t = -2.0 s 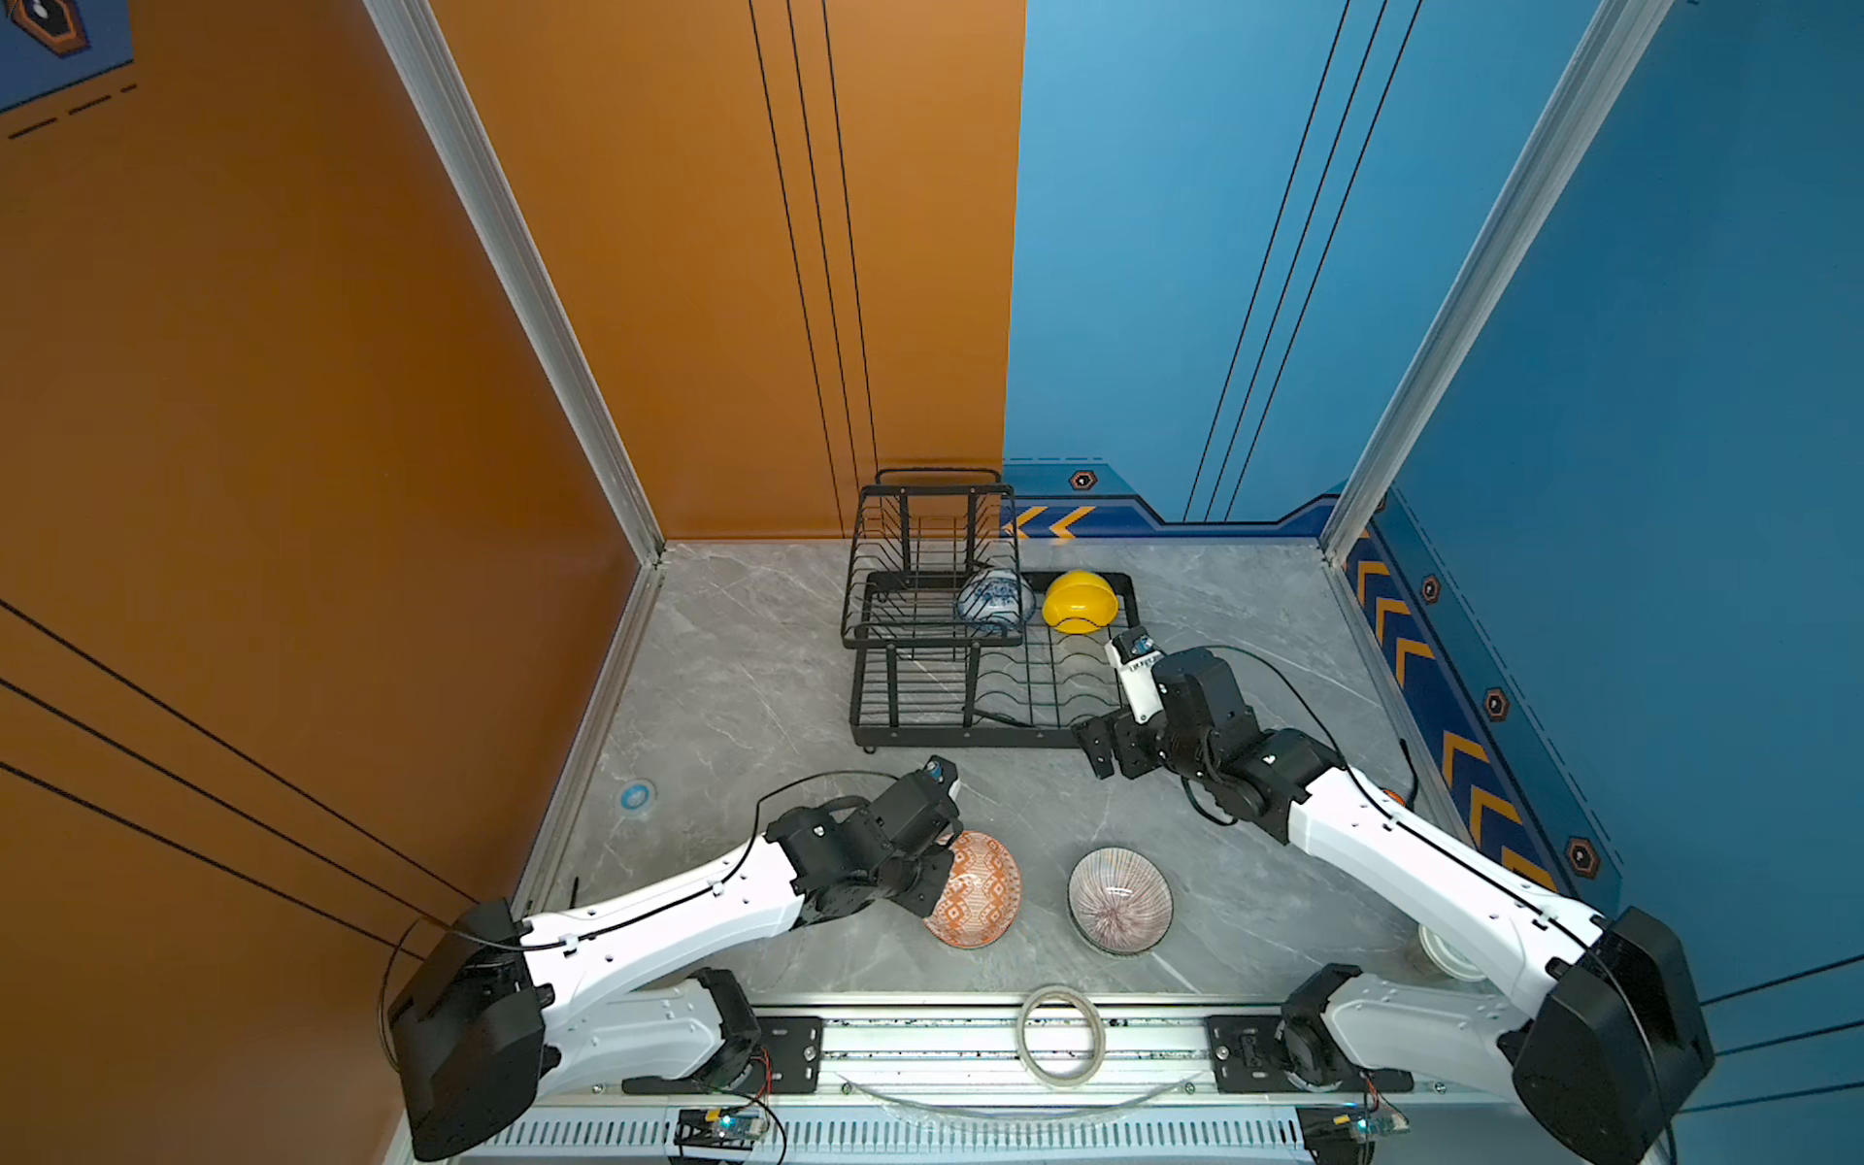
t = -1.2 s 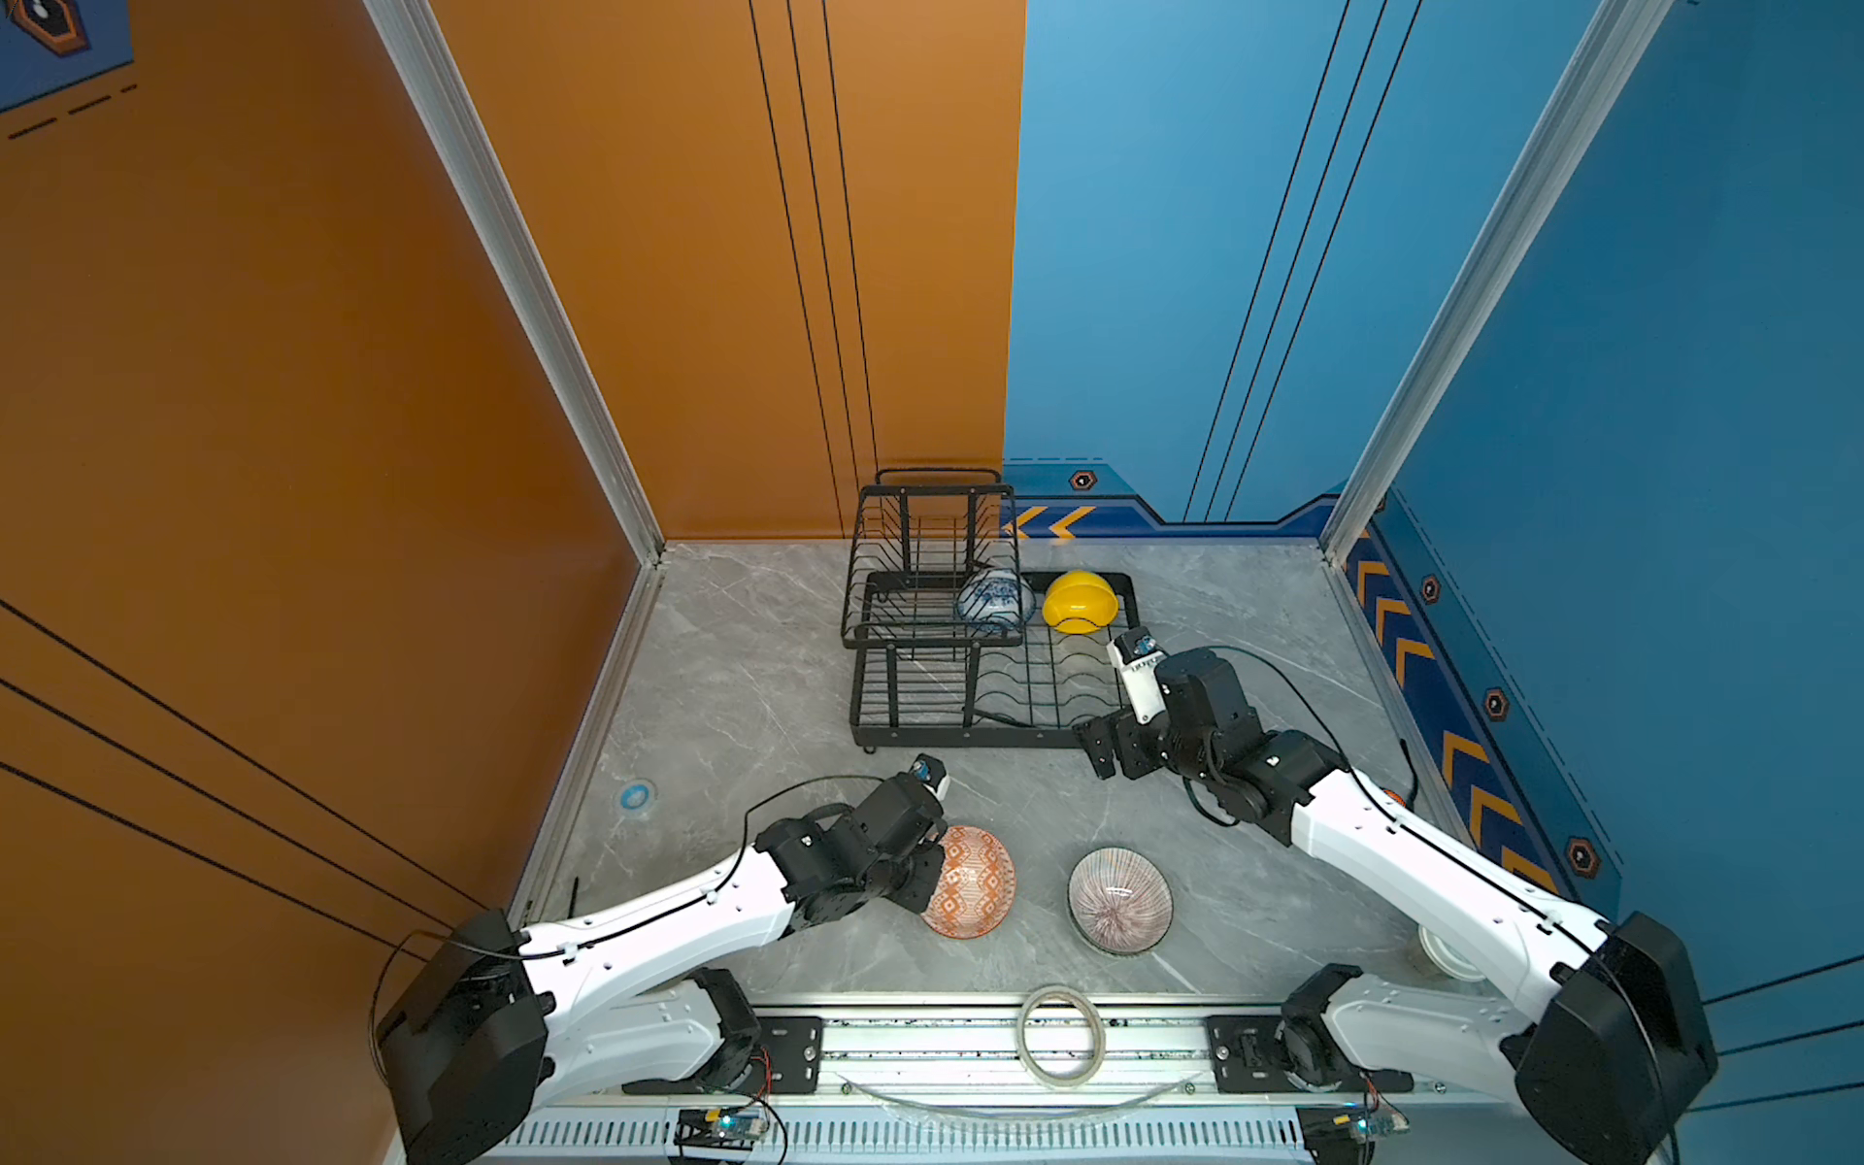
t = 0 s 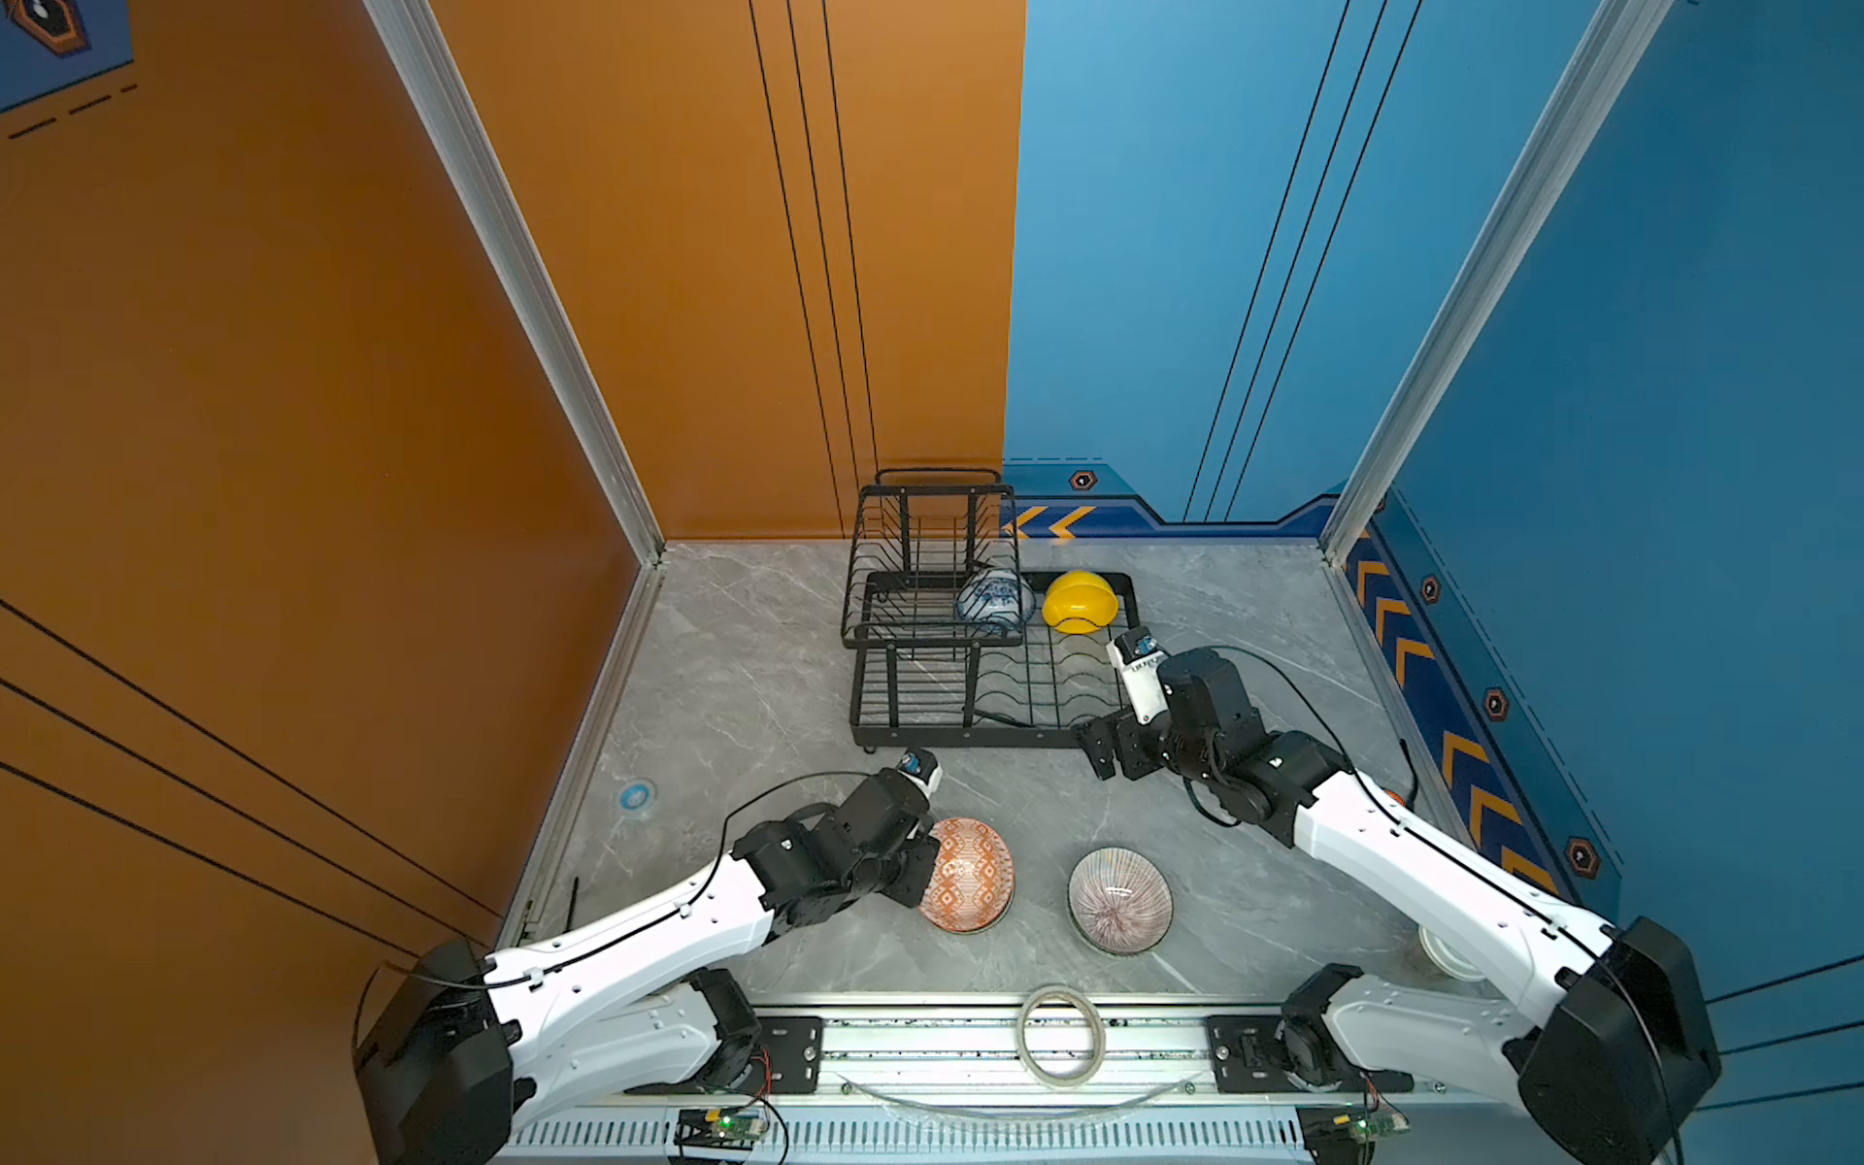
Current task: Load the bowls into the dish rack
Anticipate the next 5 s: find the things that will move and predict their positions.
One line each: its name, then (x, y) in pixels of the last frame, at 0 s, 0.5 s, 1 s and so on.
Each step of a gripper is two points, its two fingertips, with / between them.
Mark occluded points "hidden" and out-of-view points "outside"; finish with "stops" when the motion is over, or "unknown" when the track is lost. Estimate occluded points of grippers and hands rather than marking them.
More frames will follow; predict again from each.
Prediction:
orange patterned bowl: (964, 874) (970, 824) (989, 789) (1009, 754) (1028, 719) (1034, 719) (1050, 733) (1060, 729) (1048, 730) (1048, 714) hidden
robot's left gripper: (922, 847)/(926, 849) (928, 800)/(932, 801) (953, 731)/(957, 732) (979, 704)/(983, 705) (989, 699)/(993, 700) (994, 696)/(998, 698) (973, 687)/(1026, 712) (919, 693)/(993, 725) (897, 703)/(969, 731) stops
robot's right gripper: (1079, 729)/(1146, 700) (1085, 726)/(1153, 697) (1075, 710)/(1138, 677) (1037, 716)/(1093, 694) (1048, 698)/(1065, 693) (1057, 702)/(1067, 700) (1073, 712)/(1079, 710) (1091, 694)/(1095, 691) (1068, 681)/(1071, 676) (1060, 660)/(1061, 656) (1079, 650)/(1080, 646)

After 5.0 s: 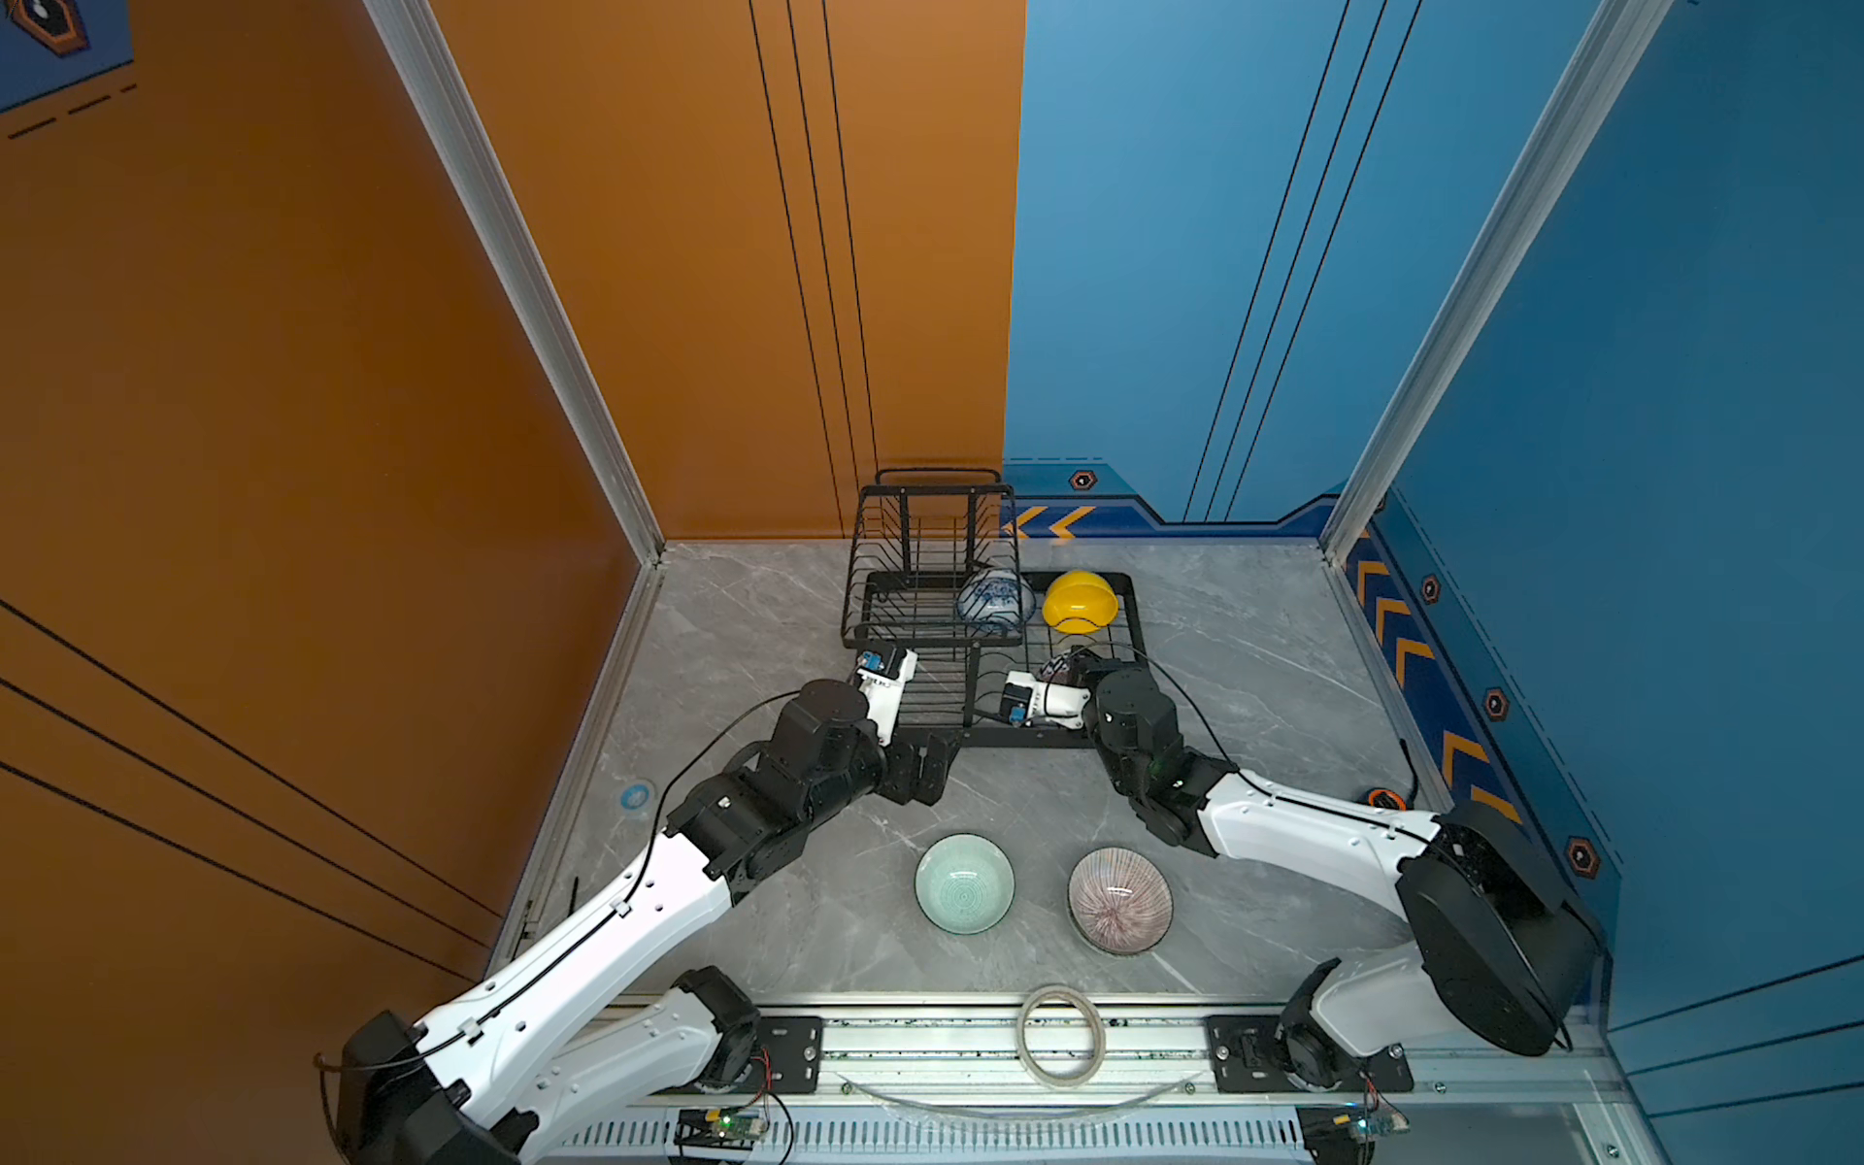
robot's right gripper: (1078, 651)/(1079, 647) (1085, 624)/(1085, 621) (1067, 604)/(1067, 602) (1043, 601)/(1043, 598) (1027, 599)/(1027, 597) (1012, 599)/(1013, 597) (1005, 599)/(1005, 597) stops

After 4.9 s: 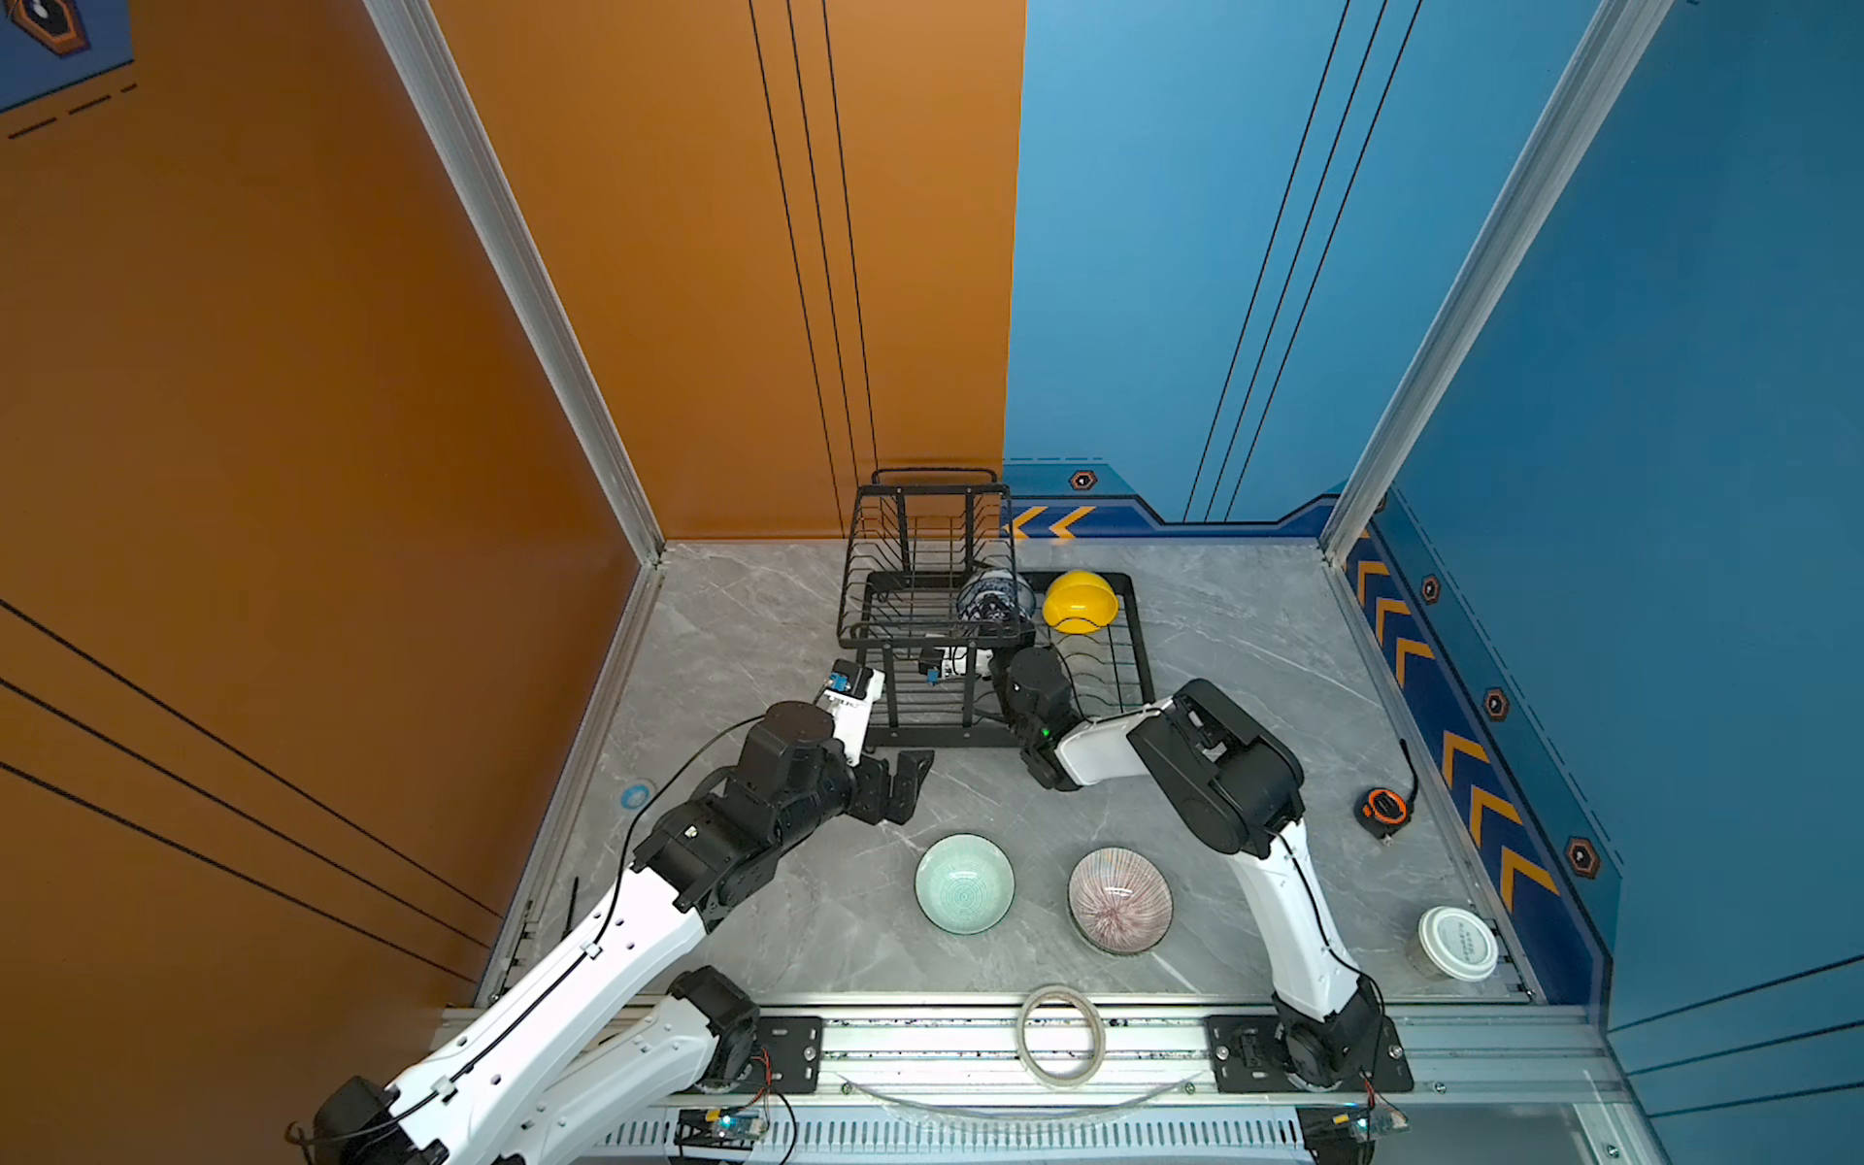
robot's left gripper: (861, 731)/(931, 757) (859, 732)/(930, 758) (858, 734)/(928, 759) (857, 734)/(927, 759) (859, 734)/(928, 760) (856, 732)/(926, 758) (854, 732)/(924, 758) (852, 735)/(922, 761) (847, 749)/(917, 775) (844, 769)/(915, 792) (858, 796)/(929, 821)
robot's right gripper: (991, 597)/(991, 595) (994, 606)/(995, 603) (997, 607)/(998, 605) (996, 616)/(997, 604) (998, 623)/(1001, 594) (1001, 631)/(1005, 584) (1019, 631)/(1021, 584) (1043, 628)/(1049, 579) (1077, 631)/(1096, 582) (1106, 627)/(1173, 585) (1123, 645)/(1202, 619)

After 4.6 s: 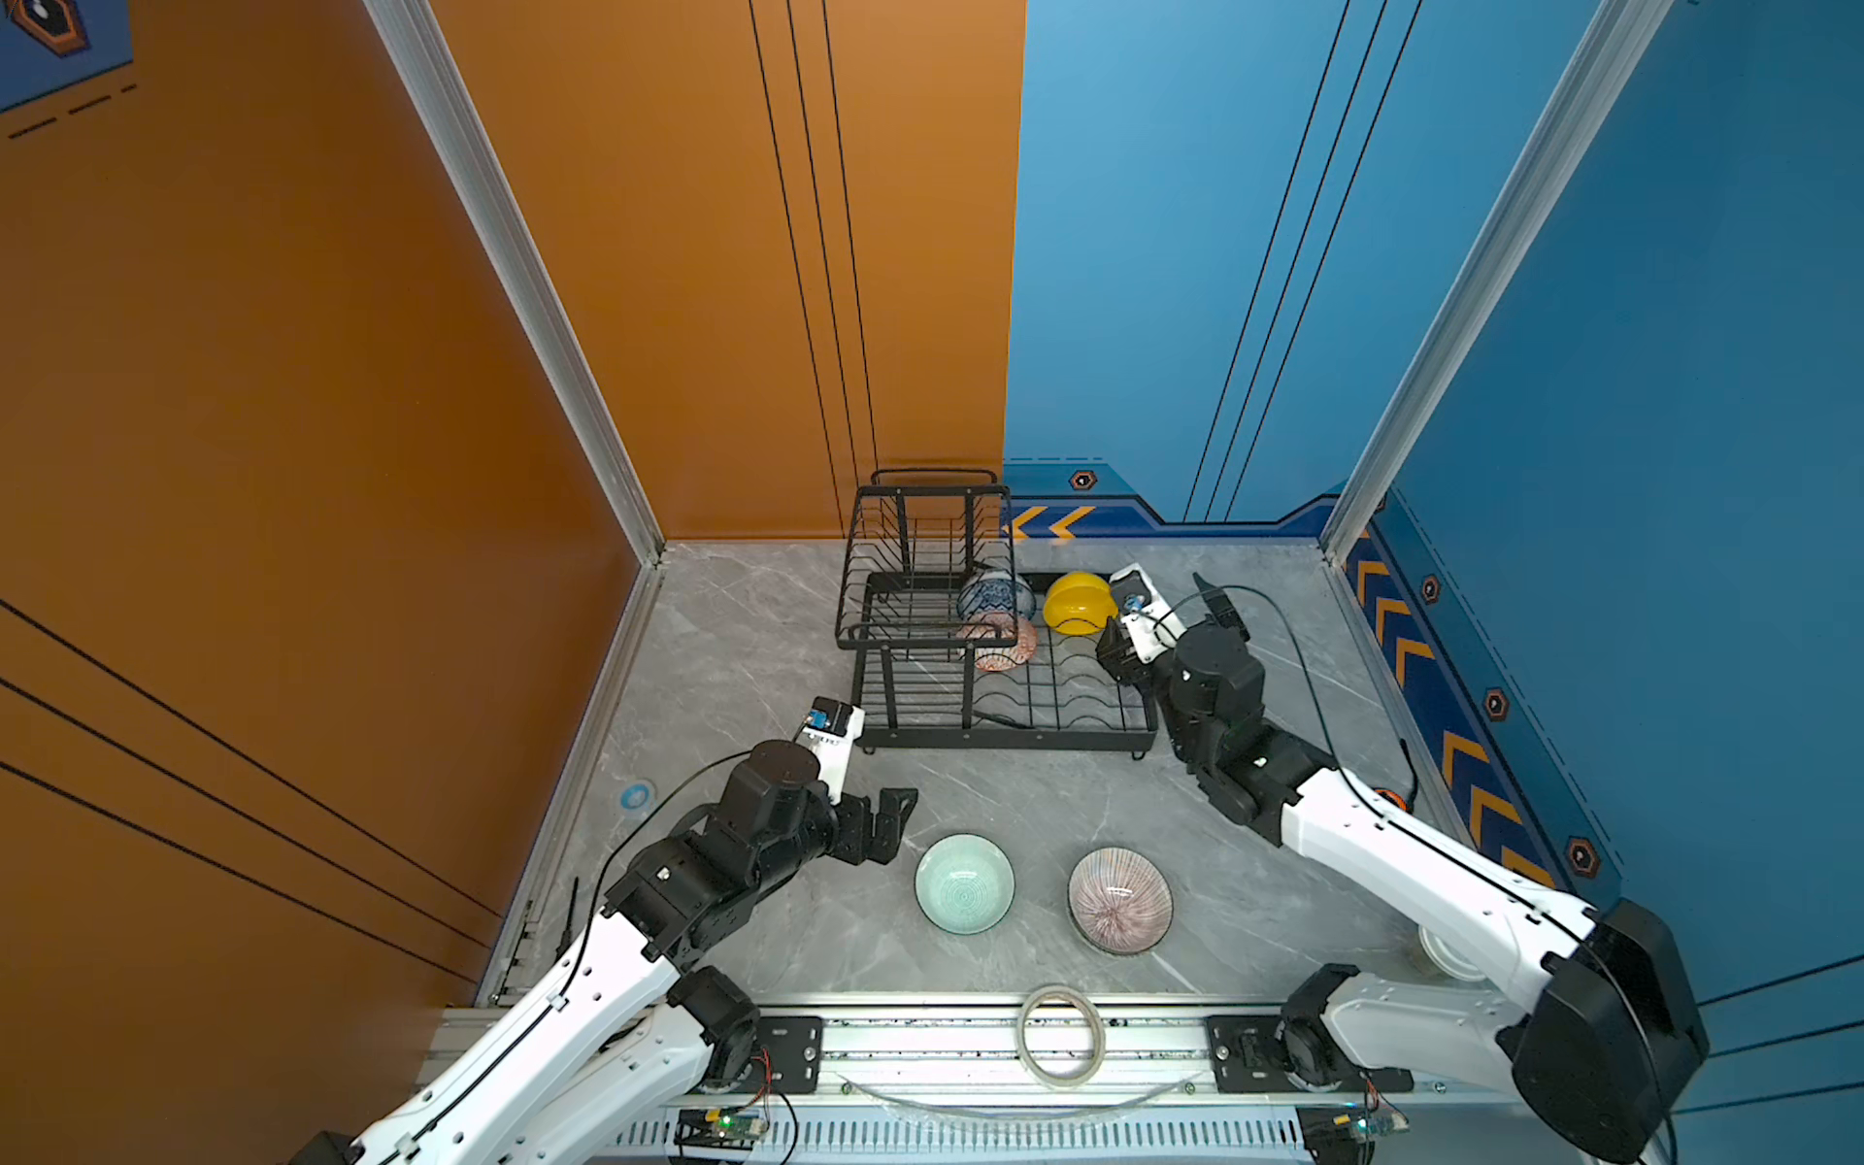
pale green bowl: (964, 882) (964, 882) (964, 882) (964, 882) (966, 882) (969, 880) (957, 854) (964, 769) (976, 719) (984, 717) (992, 716)
robot's left gripper: (846, 775)/(916, 798) (860, 801)/(930, 825) (878, 835)/(946, 857) (888, 860)/(951, 882) (920, 865)/(951, 877) (940, 865)/(946, 867) (917, 841)/(923, 843) (925, 744)/(931, 746) (933, 696)/(940, 698) (947, 691)/(954, 693) (955, 693)/(962, 695)
robot's right gripper: (1116, 618)/(1194, 580) (1121, 654)/(1198, 631) (1106, 676)/(1178, 655) (1105, 677)/(1177, 656) (1106, 679)/(1178, 658) (1115, 685)/(1187, 664) (1115, 684)/(1188, 663) (1084, 682)/(1147, 661) (996, 724)/(1052, 691) (987, 707)/(1035, 689) (1007, 697)/(1021, 693)

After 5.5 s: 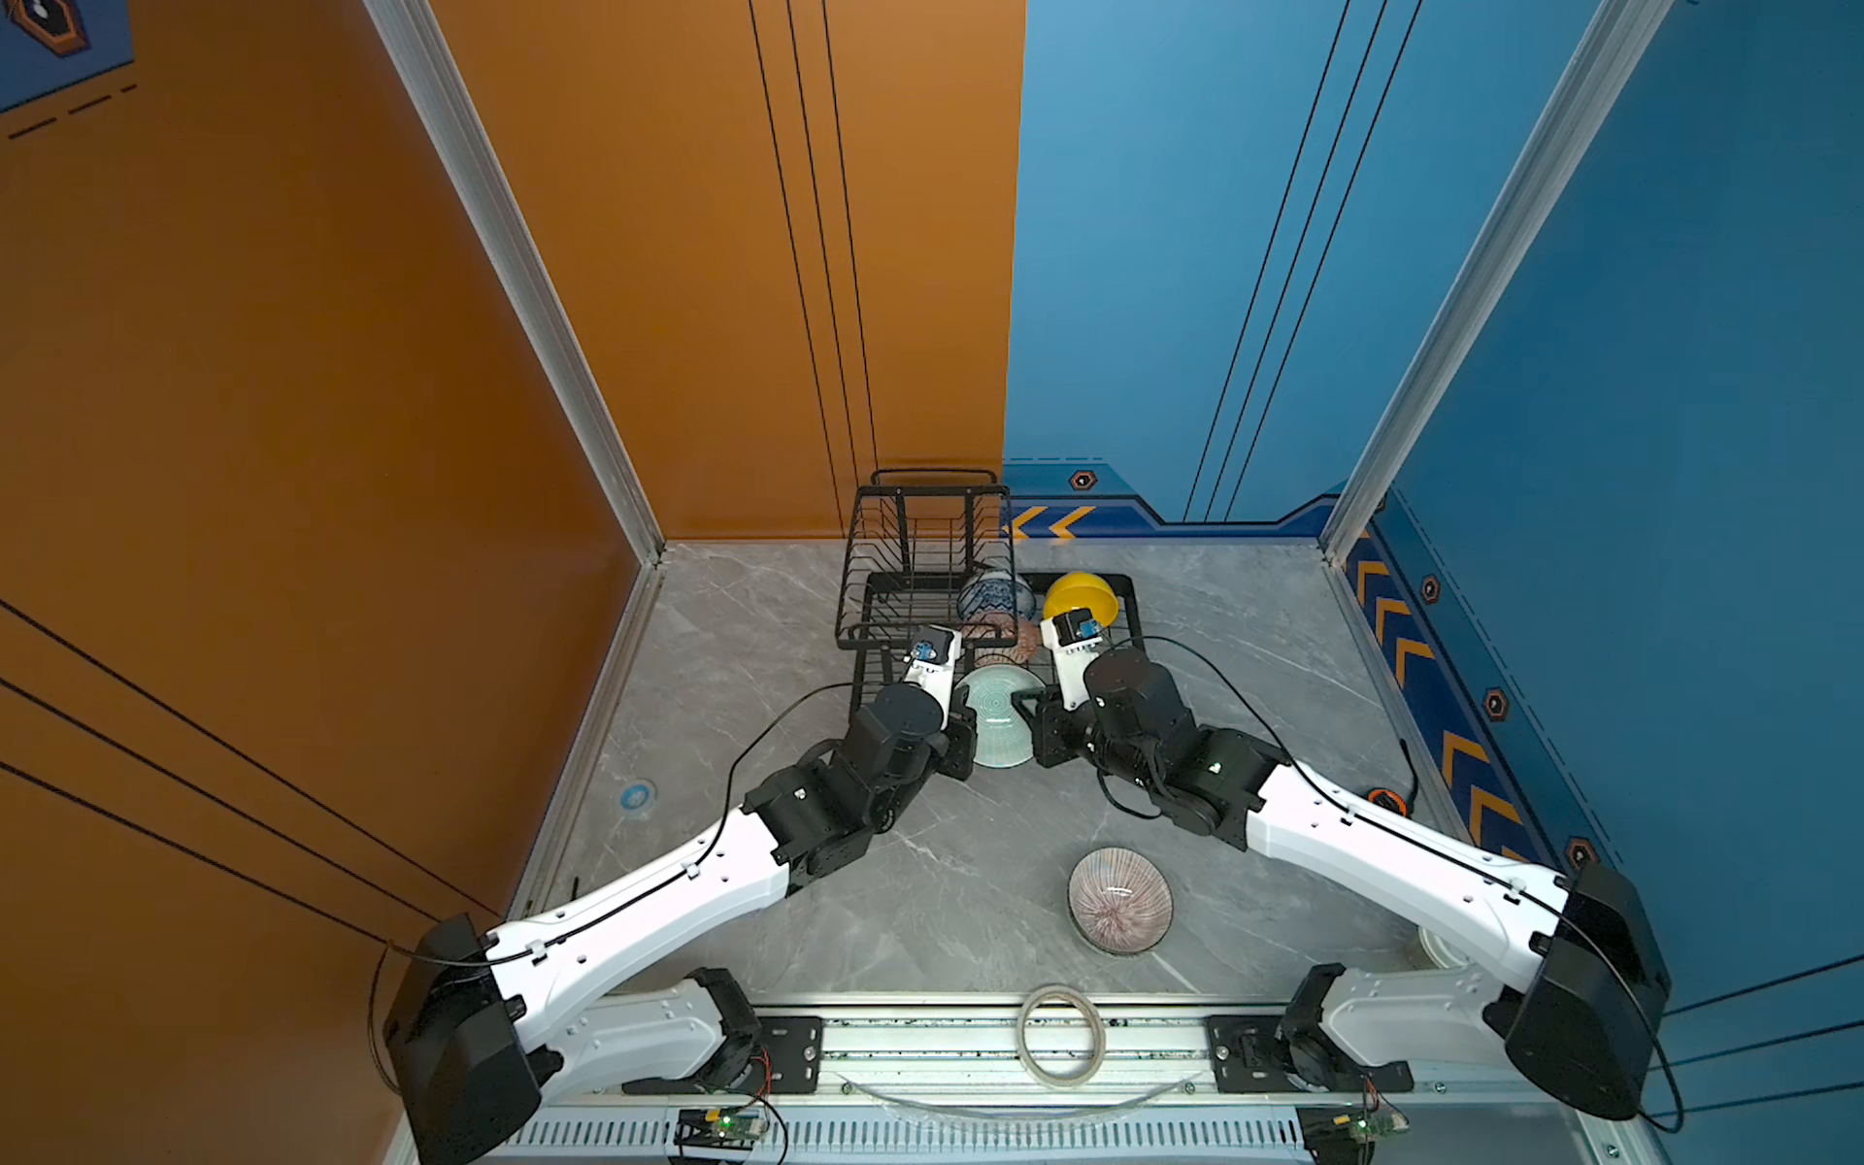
pale green bowl: (1002, 714) (1024, 711) (1046, 688) (1067, 660) (1079, 638) stops
robot's left gripper: (963, 690)/(970, 693) (941, 693)/(1014, 727) (902, 696)/(975, 728) (904, 704)/(975, 737) stops
robot's right gripper: (1017, 697)/(1026, 694) (1046, 689)/(1054, 685) (1105, 662)/(1114, 657) (1117, 620)/(1124, 614) (1100, 605)/(1104, 599) (1097, 591)/(1100, 585) (1094, 604)/(1096, 598) (1091, 605)/(1093, 599) (1090, 614)/(1092, 608) (1087, 619)/(1092, 603) (1085, 621)/(1098, 583)

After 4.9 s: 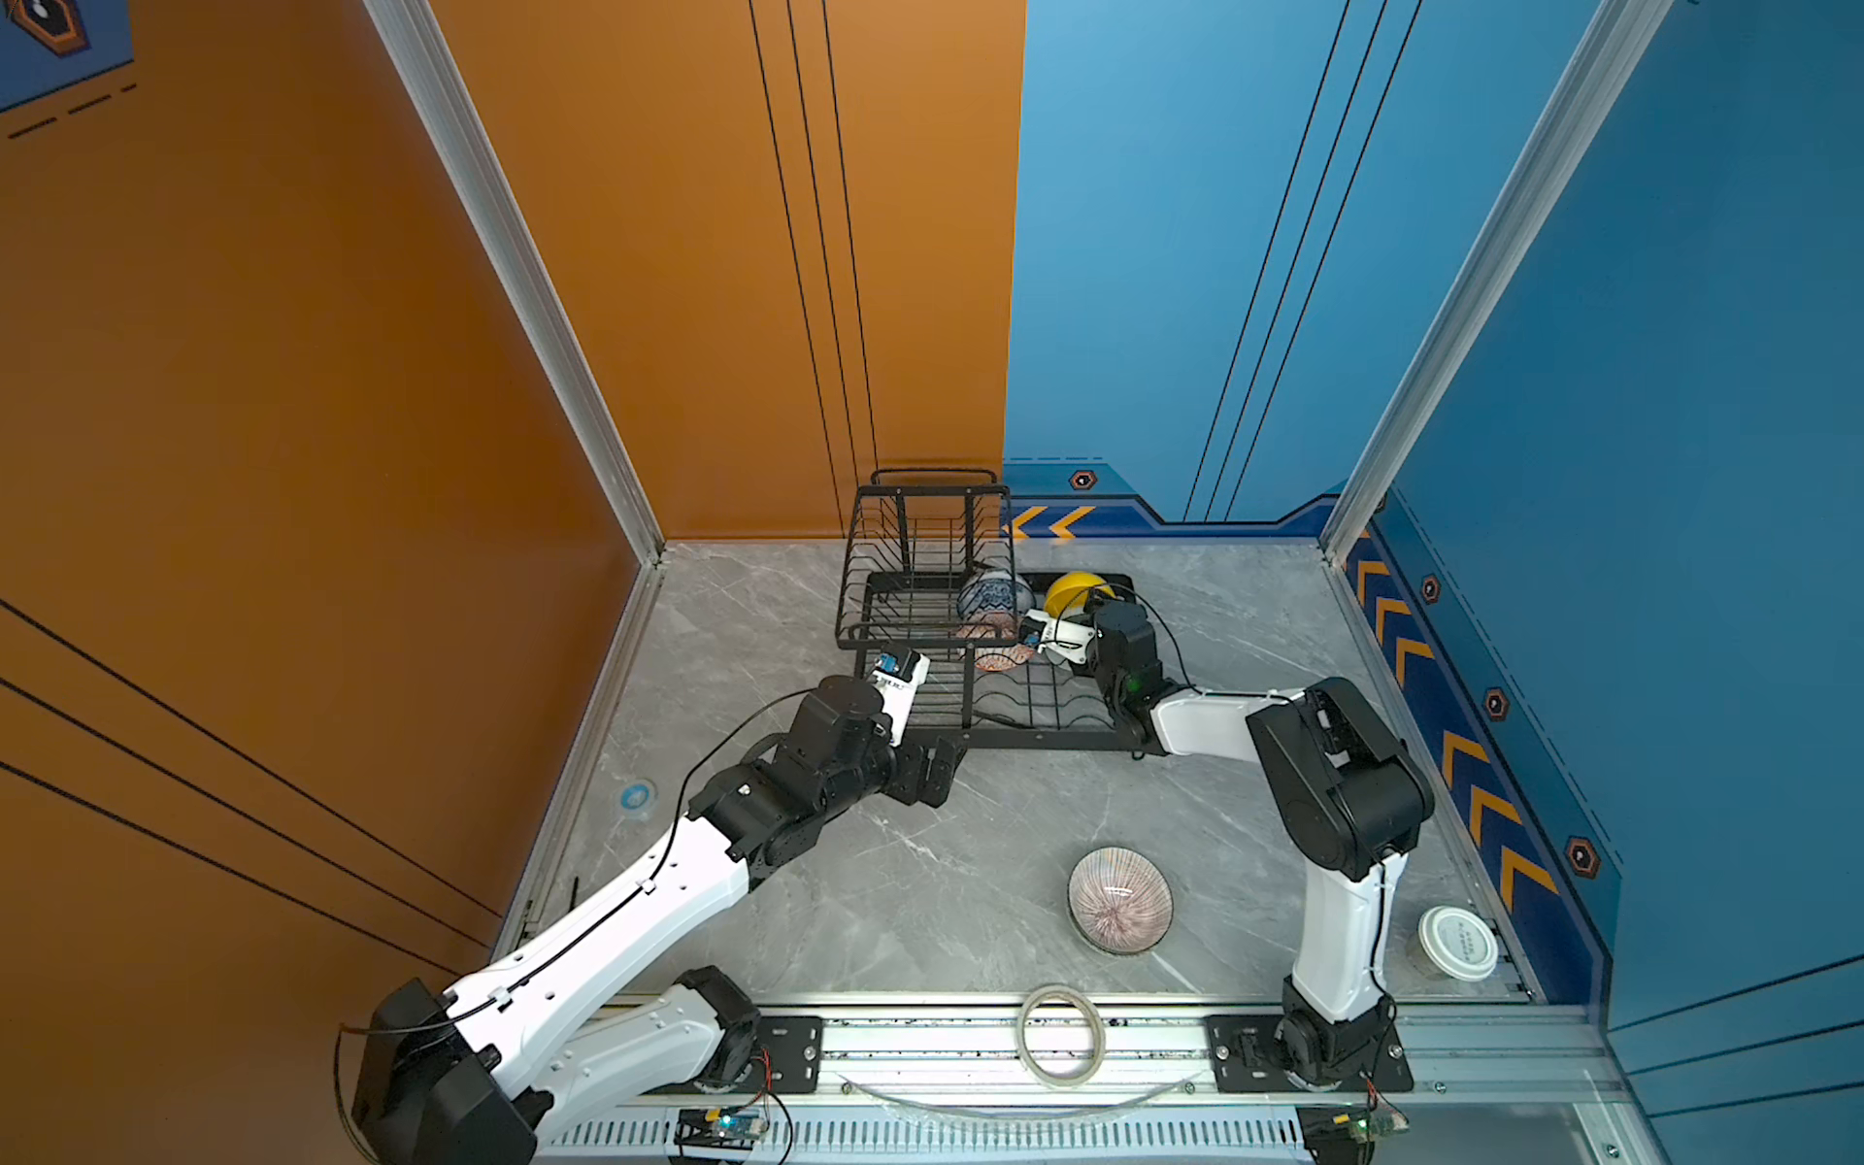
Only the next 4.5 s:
robot's left gripper: (896, 716)/(965, 746) (891, 713)/(961, 743) (899, 736)/(967, 761) (961, 808)/(1027, 837) (1024, 811)/(1098, 844) (1066, 867)/(1105, 892) (1071, 881)/(1090, 894) (1075, 886)/(1081, 890) (1077, 876)/(1080, 878) (1056, 857)/(1060, 860)
robot's right gripper: (1085, 624)/(1096, 590) (1084, 624)/(1113, 567) (1095, 671)/(1164, 624) (1134, 707)/(1213, 692) (1122, 698)/(1194, 695) (1146, 719)/(1220, 723) (1151, 721)/(1225, 726) stops

